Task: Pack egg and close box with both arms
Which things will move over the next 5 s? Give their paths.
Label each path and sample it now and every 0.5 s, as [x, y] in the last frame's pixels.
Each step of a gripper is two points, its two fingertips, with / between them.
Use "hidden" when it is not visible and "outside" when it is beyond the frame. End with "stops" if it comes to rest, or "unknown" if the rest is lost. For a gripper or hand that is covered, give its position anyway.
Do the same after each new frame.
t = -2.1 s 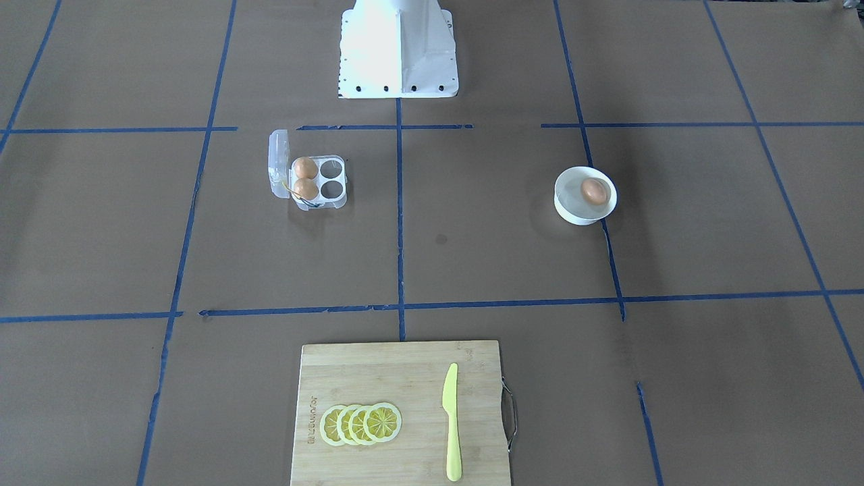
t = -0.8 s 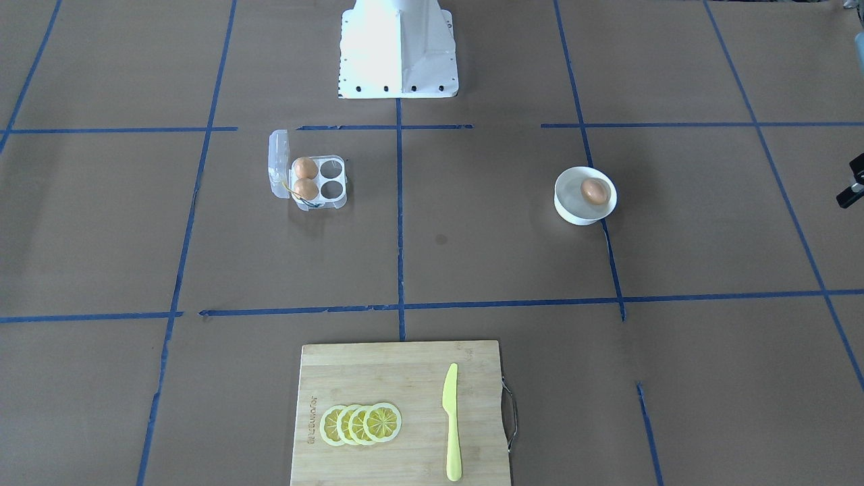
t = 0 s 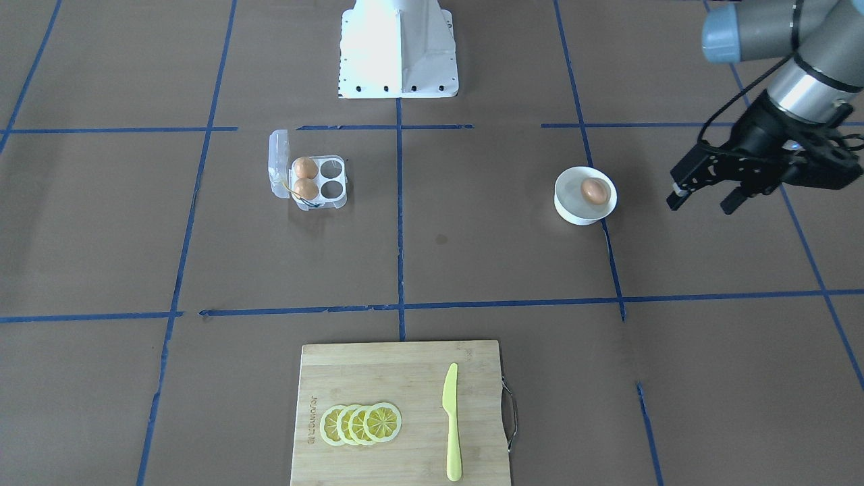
robot's left gripper: [725, 212]/[675, 207] [650, 198]/[605, 205] [616, 191]/[579, 200] [608, 191]/[574, 200] [607, 193]/[574, 202] [605, 192]/[572, 201] [604, 192]/[571, 201] [601, 193]/[570, 201] [599, 194]/[571, 201] stops

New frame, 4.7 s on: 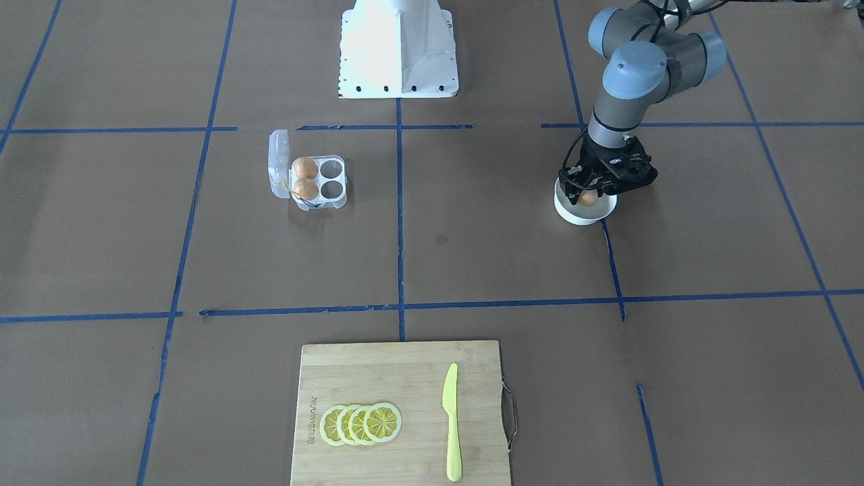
brown egg: [589, 196] [590, 185] [592, 175] [526, 173] [443, 173] [359, 173] [333, 178] [329, 182] stops
robot's left gripper: [596, 195]/[572, 202] [593, 195]/[572, 200] [598, 178]/[577, 184] [552, 173]/[529, 176] [440, 174]/[416, 170] [364, 179]/[341, 170] [339, 188]/[316, 179] [335, 188]/[312, 179] [341, 182]/[302, 167] [355, 172]/[308, 152] [399, 179]/[348, 164]

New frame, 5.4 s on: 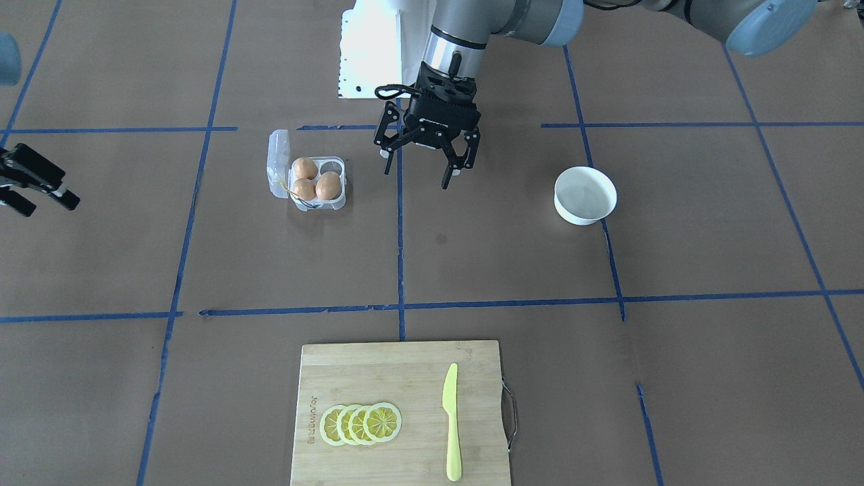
robot's left gripper: [442, 187]/[389, 173] [541, 206]/[484, 193] [663, 222]/[596, 210] [727, 229]/[654, 216] [737, 229]/[663, 216] [743, 231]/[671, 219] [773, 229]/[703, 213] outside/[802, 207] outside outside outside
robot's right gripper: [70, 205]/[27, 210] [174, 187]/[137, 191] [218, 170]/[199, 173] [253, 159]/[253, 159] [325, 170]/[325, 170] [376, 163]/[375, 163] [383, 166]/[345, 176] [287, 207]/[228, 215] [76, 225]/outside outside outside

